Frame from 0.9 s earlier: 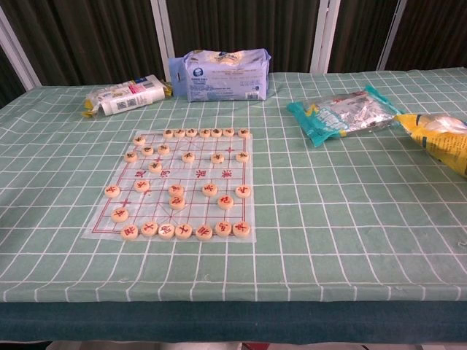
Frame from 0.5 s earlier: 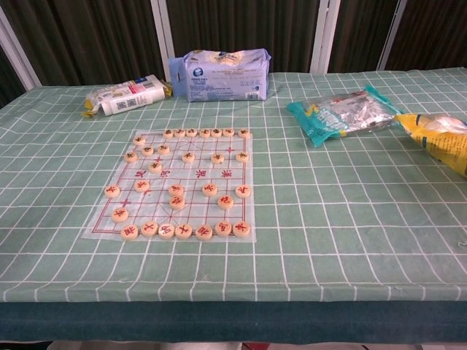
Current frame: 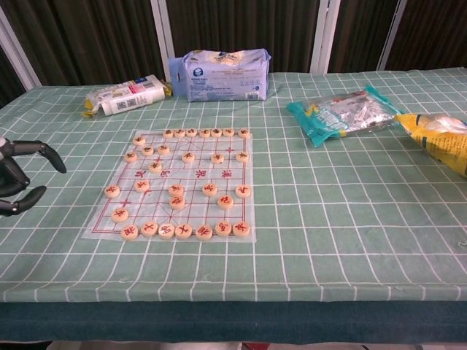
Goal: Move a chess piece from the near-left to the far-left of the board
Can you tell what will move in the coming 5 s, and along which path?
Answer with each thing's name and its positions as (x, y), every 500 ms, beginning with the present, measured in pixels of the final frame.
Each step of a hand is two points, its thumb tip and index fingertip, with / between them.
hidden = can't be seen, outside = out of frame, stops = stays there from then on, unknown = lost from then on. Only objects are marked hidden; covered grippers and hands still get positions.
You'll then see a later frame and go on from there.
round wooden chess piece with red character: (120, 214) (120, 214) (120, 214) (120, 214) (119, 214) (118, 195) (133, 141) (141, 135) (146, 138) (144, 144) (145, 147)
left robot hand: (45, 187)/(64, 171) (85, 204)/(99, 187) (115, 219)/(129, 198) (119, 223)/(131, 202) (116, 223)/(123, 207) (117, 204)/(123, 187) (132, 149)/(136, 133) (141, 142)/(143, 128) (146, 144)/(148, 131) (145, 151)/(147, 137) (146, 153)/(148, 139)

